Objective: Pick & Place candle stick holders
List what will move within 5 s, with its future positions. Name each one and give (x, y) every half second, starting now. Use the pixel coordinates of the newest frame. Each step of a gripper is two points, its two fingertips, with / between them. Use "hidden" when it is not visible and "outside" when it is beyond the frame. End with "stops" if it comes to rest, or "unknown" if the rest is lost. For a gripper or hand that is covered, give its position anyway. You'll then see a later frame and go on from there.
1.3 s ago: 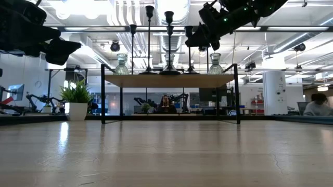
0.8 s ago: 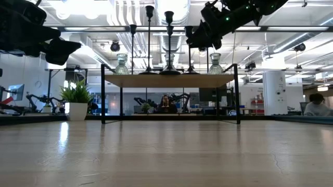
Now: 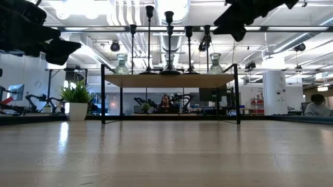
robot's right gripper: (213, 24)/(212, 32) (238, 20)/(237, 21) (256, 30)/(256, 30) (262, 46)/(262, 46) (258, 53)/(258, 53) stops

